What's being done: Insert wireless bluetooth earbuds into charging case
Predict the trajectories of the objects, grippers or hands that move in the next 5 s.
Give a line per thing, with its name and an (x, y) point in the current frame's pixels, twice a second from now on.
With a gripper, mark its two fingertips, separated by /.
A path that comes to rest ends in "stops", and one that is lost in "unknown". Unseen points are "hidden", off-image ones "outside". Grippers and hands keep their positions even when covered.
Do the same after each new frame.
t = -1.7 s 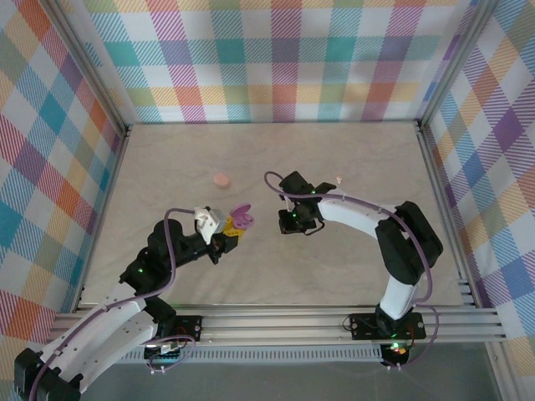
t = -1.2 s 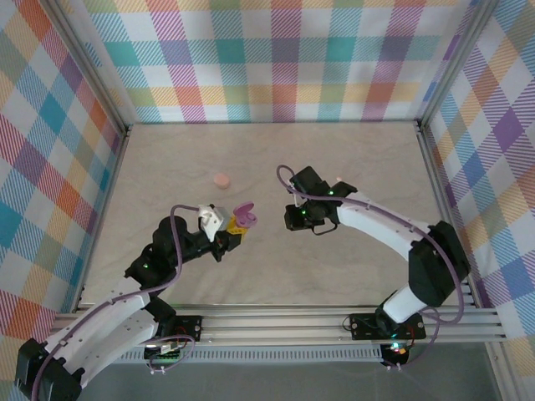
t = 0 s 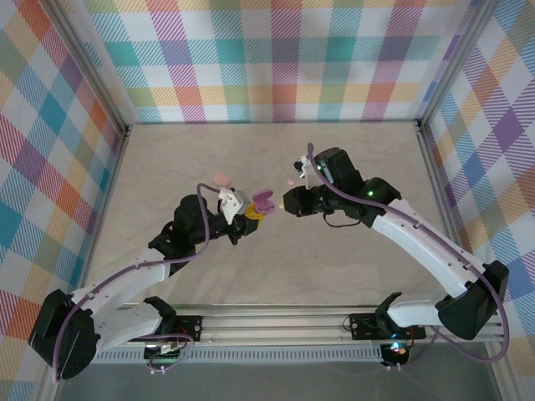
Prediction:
purple charging case: (263, 202) (269, 201) (274, 203) (275, 203) (276, 203) hidden hidden hidden (274, 199) (274, 195) (279, 196)
robot's left gripper: (260, 209)/(264, 215) (266, 208)/(270, 214) (271, 209)/(275, 216) (271, 209)/(275, 216) (271, 209)/(274, 216) (271, 208)/(275, 214) (272, 205)/(276, 211) (273, 204)/(277, 210) (272, 205)/(275, 211) (270, 200)/(273, 207) (276, 200)/(279, 207)
robot's right gripper: (283, 200)/(286, 199) (275, 199)/(279, 198) (274, 200)/(277, 200) (274, 203)/(278, 202) (269, 206)/(275, 204) (266, 206)/(275, 202) (265, 203)/(276, 199) (269, 200)/(279, 196) (277, 179)/(286, 175) (278, 162)/(288, 160) (275, 175)/(284, 174)

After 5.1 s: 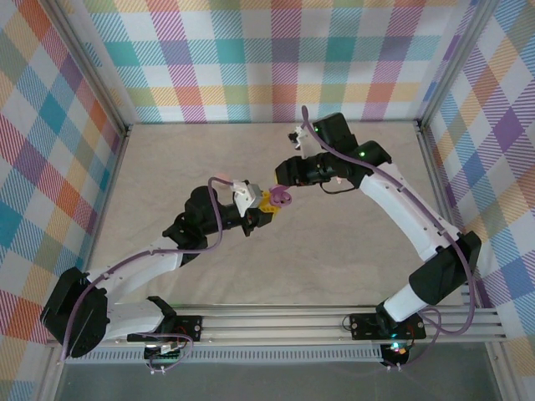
purple charging case: (280, 196) (282, 198) (283, 196) (278, 190) (277, 183) (277, 181) (278, 180) (293, 176) (271, 172) (249, 169) (252, 171)
robot's left gripper: (277, 200)/(280, 207) (277, 202)/(280, 210) (277, 199)/(280, 206) (273, 192)/(277, 199) (273, 185)/(277, 192) (274, 184)/(278, 190) (263, 174)/(282, 201) (241, 177)/(266, 199) (208, 186)/(238, 189) (196, 197)/(225, 196) (189, 206)/(218, 204)
robot's right gripper: (276, 175)/(284, 174) (277, 178)/(284, 178) (283, 184)/(293, 184) (285, 175)/(294, 179) (278, 174)/(285, 180) (277, 175)/(280, 179) (278, 172)/(280, 177) (299, 172)/(303, 176) (274, 172)/(278, 175) (249, 162)/(254, 165) (250, 165)/(261, 169)

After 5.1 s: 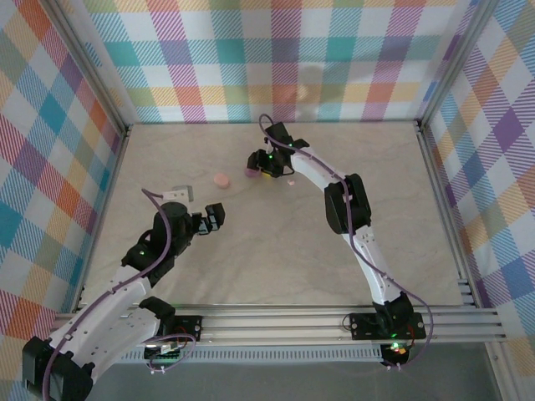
pink charging case: (222, 180) (222, 180) (222, 180) hidden hidden hidden hidden (230, 194) (230, 194) hidden hidden
robot's left gripper: (189, 207)/(218, 206) (187, 217)/(216, 210) (186, 221)/(213, 213) (184, 226)/(212, 217) (184, 227)/(211, 217) (182, 228)/(209, 219) (188, 225)/(215, 218) stops
robot's right gripper: (250, 165)/(263, 169) (237, 161)/(250, 162) (217, 178)/(232, 173) (208, 176)/(224, 167) (205, 182)/(220, 173) (215, 189)/(226, 181) (240, 209)/(252, 201) (222, 175)/(241, 171) (227, 183)/(249, 180) (222, 194)/(241, 189) (222, 198)/(237, 189)

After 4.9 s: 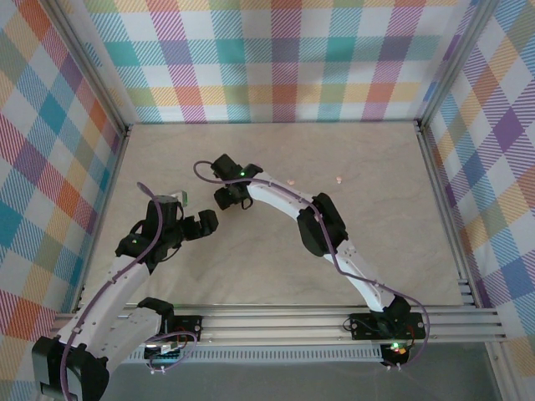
pink charging case: hidden hidden (246, 212) (254, 210) (260, 217) (269, 225) (270, 223) (270, 223) (270, 223) (271, 222) (266, 220)
robot's left gripper: (185, 223)/(213, 218) (184, 224)/(212, 219) (185, 224)/(213, 220) (206, 207)/(226, 216) (246, 209)/(254, 232) (258, 210)/(262, 232) (267, 215)/(270, 235) (268, 217)/(270, 235) (269, 217)/(270, 236) (269, 223)/(270, 233) (265, 221)/(266, 231)
robot's right gripper: (222, 199)/(237, 190) (226, 195)/(234, 189) (238, 209)/(244, 202) (256, 215)/(260, 207) (268, 223)/(269, 212) (275, 231)/(274, 219) (275, 230)/(274, 219) (275, 230)/(274, 219) (275, 230)/(274, 219) (276, 230)/(275, 219) (274, 230)/(275, 206)

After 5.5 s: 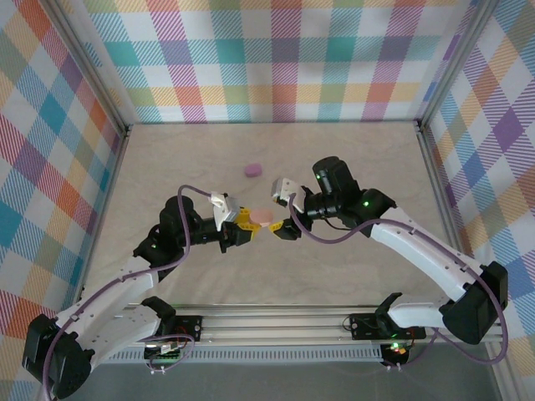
pink charging case: (261, 217) (259, 217) (257, 215) (255, 213) (252, 212) stops
robot's left gripper: (257, 218)/(260, 227) (255, 219)/(258, 227) (253, 218)/(256, 226) (253, 223)/(256, 231) (251, 219)/(255, 227) (247, 216)/(252, 223) stops
robot's right gripper: (270, 224)/(274, 198) (264, 222)/(268, 197) (263, 218)/(269, 193) (264, 207)/(272, 183) (263, 202)/(273, 179) (274, 188)/(287, 168) (313, 166)/(330, 165) (325, 166)/(337, 166) (333, 172)/(345, 173) (334, 177)/(342, 177) (332, 182)/(338, 183)

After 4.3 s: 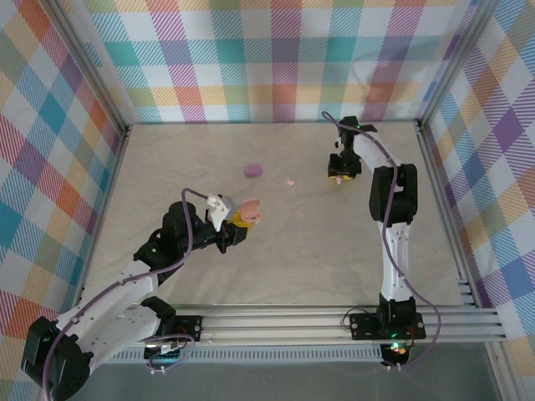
pink earbud: (339, 180) (335, 182) (331, 184) (330, 184) (330, 184) (330, 184) (328, 183) (327, 183) (322, 177) hidden hidden
robot's right gripper: (333, 175)/(343, 176) (334, 180)/(341, 180) (325, 185)/(334, 186) (328, 181)/(339, 185) (332, 175)/(340, 180) (330, 177)/(337, 180) (328, 179)/(333, 181) (328, 179)/(332, 180) (326, 175)/(329, 175) (300, 176)/(303, 175) (277, 187)/(280, 185)

